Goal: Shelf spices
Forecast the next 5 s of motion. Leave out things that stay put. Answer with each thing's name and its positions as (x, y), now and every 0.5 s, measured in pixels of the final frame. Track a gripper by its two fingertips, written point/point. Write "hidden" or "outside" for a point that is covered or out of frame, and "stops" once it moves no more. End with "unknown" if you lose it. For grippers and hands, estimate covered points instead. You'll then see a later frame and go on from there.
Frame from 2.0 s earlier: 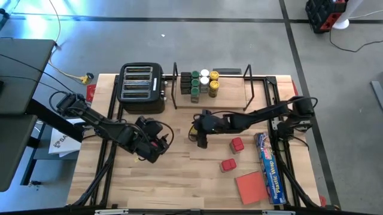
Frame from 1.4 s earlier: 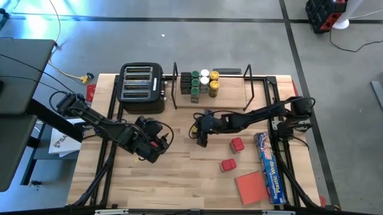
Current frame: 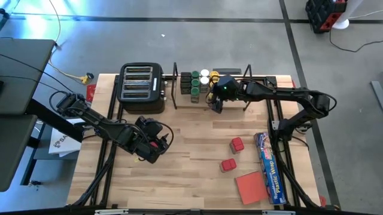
red-lidded spice container: (236, 146) (236, 146) (236, 146) (236, 146) (236, 146) (236, 146) (236, 146) (237, 146) (240, 147) (235, 129) (232, 89)
robot's right gripper: (208, 100)/(211, 91) (210, 95)/(214, 85) (213, 117)/(213, 107) (211, 107)/(213, 101) (218, 124)/(218, 117) (235, 146)/(235, 139) (241, 145)/(247, 135) (234, 146)/(242, 137) (236, 150)/(241, 142) (231, 140)/(232, 132) (228, 91)/(228, 83)

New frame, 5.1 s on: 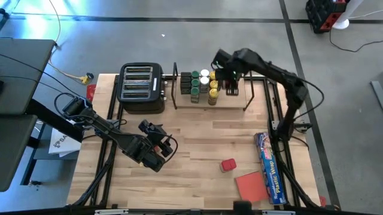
robot's right gripper: (229, 88)/(229, 80) (229, 86)/(229, 80) (230, 85)/(230, 76) (230, 81)/(231, 72) (231, 86)/(231, 86) (231, 88)/(231, 87) (229, 127)/(229, 127) (234, 169)/(232, 165) (228, 170)/(224, 160) (229, 169)/(226, 159) (227, 167)/(225, 158)

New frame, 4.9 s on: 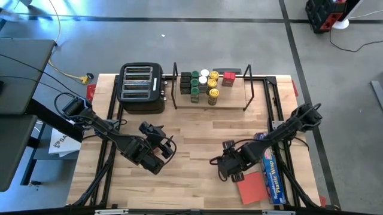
red-lidded spice container: (152, 147) (152, 147) (152, 147) (152, 147) (152, 147) (152, 147) (152, 147) (152, 147) (152, 147) (155, 147) (161, 147)
robot's left gripper: (164, 126)/(173, 135) (164, 126)/(173, 135) (164, 126)/(173, 136) (165, 126)/(173, 136) (165, 127)/(173, 136) (165, 127)/(173, 137) (165, 128)/(173, 137) (165, 128)/(173, 138) (163, 138)/(170, 149) (141, 164)/(145, 176) (144, 145)/(150, 155)
robot's right gripper: (227, 167)/(225, 158) (228, 139)/(226, 131) (229, 100)/(229, 92) (227, 93)/(227, 85) (227, 92)/(228, 82) (228, 102)/(227, 92) (228, 99)/(228, 96) (227, 96)/(227, 92) (223, 103)/(224, 99) (223, 128)/(224, 123) (224, 133)/(225, 128)

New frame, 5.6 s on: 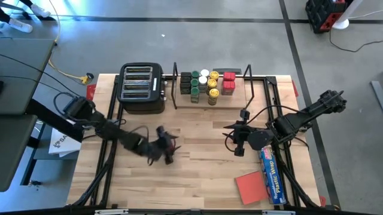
red-lidded spice container: (168, 147) (168, 147) (168, 147) (181, 146) (195, 144) (200, 143) (197, 144) (198, 144) (199, 143) (200, 145) (205, 146)
robot's left gripper: (176, 139)/(178, 147) (190, 137)/(191, 146) (161, 166)/(163, 174) (166, 144)/(170, 154) (195, 143)/(194, 152) (196, 138)/(196, 148) (192, 139)/(192, 147) (195, 140)/(195, 148) (196, 140)/(196, 148) (199, 141)/(199, 150) (200, 144)/(200, 153)
robot's right gripper: (223, 133)/(224, 128) (223, 134)/(224, 129) (223, 134)/(224, 129) (223, 134)/(224, 129) (221, 139)/(222, 135) (215, 148)/(215, 143) (211, 149)/(211, 140) (204, 149)/(205, 140) (203, 152)/(203, 142) (205, 152)/(206, 142) (203, 155)/(204, 146)

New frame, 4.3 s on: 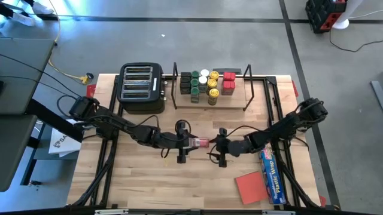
red-lidded spice container: (199, 143) (202, 148) (212, 138) (227, 106) (229, 97) (228, 97) (231, 98) (229, 98) stops
robot's right gripper: (206, 153)/(206, 143) (203, 156)/(204, 145) (210, 150)/(211, 141) (233, 110)/(234, 102) (232, 103)/(232, 96) (228, 102)/(229, 92) (237, 100)/(239, 89) (235, 101)/(235, 100) (235, 107)/(235, 107) (225, 107)/(225, 107) (228, 102)/(228, 102)

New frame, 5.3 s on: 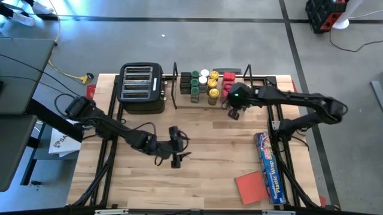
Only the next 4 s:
robot's left gripper: (191, 141)/(192, 153) (164, 121)/(166, 132) (152, 110)/(153, 115) (145, 109)/(146, 113) (150, 117)/(150, 120) (151, 120)/(151, 124) (151, 120)/(151, 123) (151, 117)/(151, 120) (151, 117)/(151, 120)
robot's right gripper: (229, 103)/(229, 103) (249, 115)/(249, 115) (256, 128)/(256, 128) (251, 129)/(251, 129) (243, 123)/(243, 123) (240, 126)/(240, 126) stops

